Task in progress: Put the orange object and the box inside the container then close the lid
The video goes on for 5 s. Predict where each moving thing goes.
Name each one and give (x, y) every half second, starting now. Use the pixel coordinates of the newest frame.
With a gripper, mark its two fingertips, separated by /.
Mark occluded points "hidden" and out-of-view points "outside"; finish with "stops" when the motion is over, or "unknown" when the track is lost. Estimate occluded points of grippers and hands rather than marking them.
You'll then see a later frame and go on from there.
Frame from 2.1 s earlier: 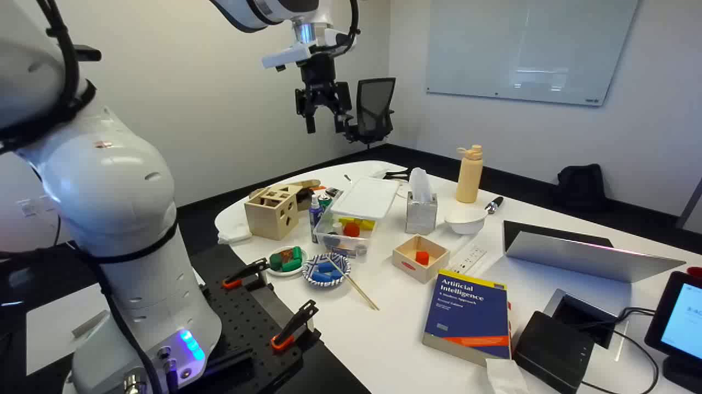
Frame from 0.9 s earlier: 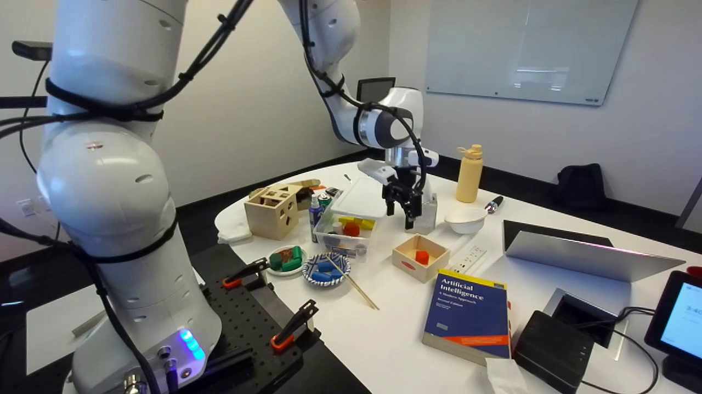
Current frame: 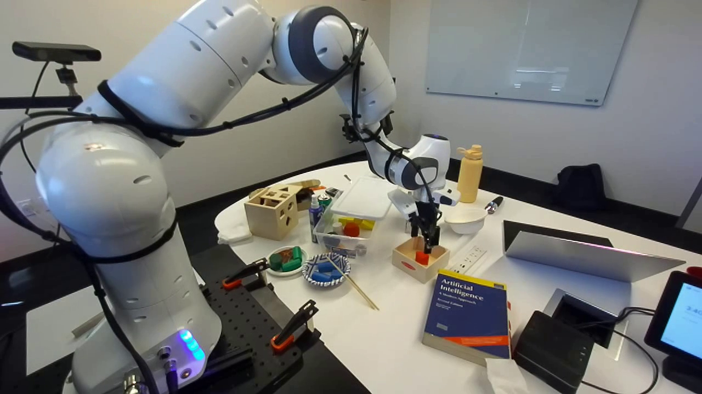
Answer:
orange block: (422, 258) (422, 258) (422, 258) (421, 256) (415, 240) (408, 224) (359, 213) (337, 220) (344, 234) stops
gripper: (427, 252)/(414, 237) (428, 261)/(417, 244) (428, 266)/(418, 249) (426, 264)/(421, 256) (427, 261)/(423, 254) (415, 230)/(411, 223) (362, 217)/(358, 212) (340, 221)/(337, 215) (345, 221)/(342, 213) (360, 228)/(357, 214) (388, 247)/(391, 232)

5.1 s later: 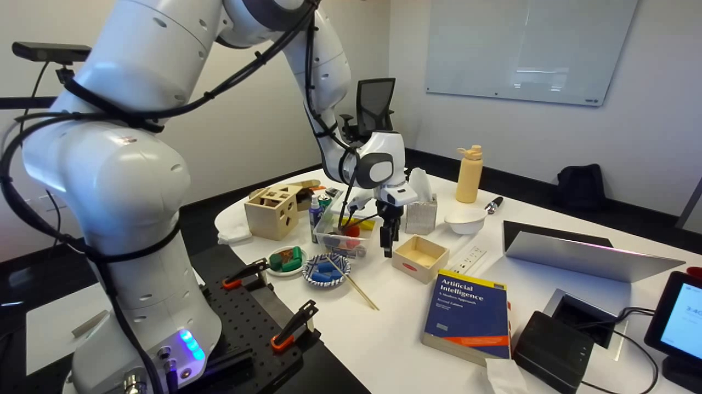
small open wooden box: (420, 258) (420, 258) (420, 258) (419, 257) (417, 256) (400, 235) (373, 215) (351, 207) (345, 225) (347, 229) (349, 232)
gripper: (390, 255)/(395, 240) (395, 269)/(404, 253) (401, 271)/(410, 256) (405, 277)/(409, 268) (409, 269)/(409, 268) (395, 250)/(396, 248) (371, 225)/(371, 225) (347, 208)/(347, 208) (348, 223)/(347, 223) (351, 227)/(351, 227) (349, 229)/(348, 229)

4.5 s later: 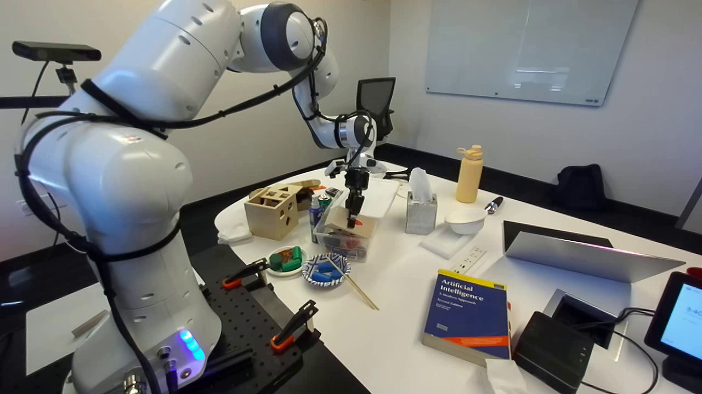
small open wooden box: (347, 229) (350, 232) (353, 236) (355, 240) (350, 240) (346, 241) stops
gripper: (351, 227)/(350, 227) (349, 229)/(348, 229) (355, 232)/(355, 233) (360, 242)/(361, 241) (353, 246)/(354, 240) (342, 248)/(345, 240) (338, 238)/(341, 231) (340, 231)/(343, 222) (350, 228)/(352, 213) (355, 230)/(356, 211) (357, 229)/(359, 209)

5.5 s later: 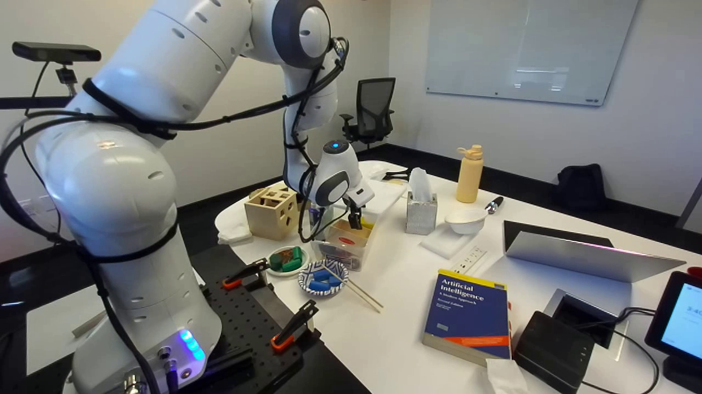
white plastic lid: (372, 200) (373, 195) (371, 197) (368, 198) (362, 203) (357, 210) (355, 217) (354, 222) stops
gripper: (360, 227)/(363, 207) (360, 228)/(362, 212) (363, 223)/(364, 215) (362, 219)/(362, 219) (352, 221)/(352, 221) (343, 230)/(343, 230) (341, 240)/(342, 238) (340, 248)/(345, 234) (341, 249)/(348, 230) (347, 234)/(350, 218) (347, 224)/(345, 209)

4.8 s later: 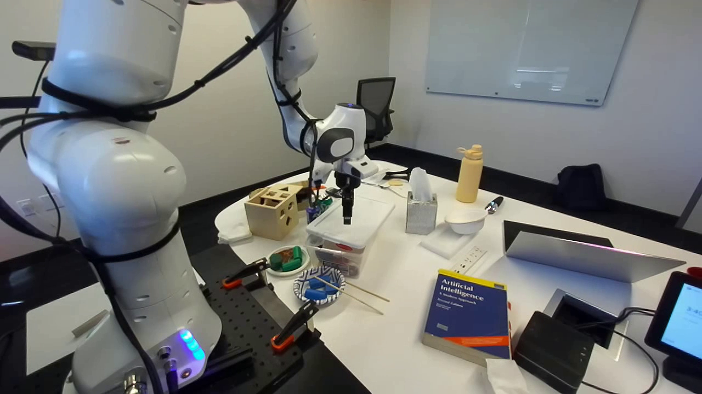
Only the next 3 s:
gripper: (348, 223)/(348, 208) (349, 229)/(346, 214) (344, 232)/(339, 218) (339, 234)/(332, 222) (343, 235)/(335, 225) (345, 233)/(338, 223) (359, 212)/(351, 201)

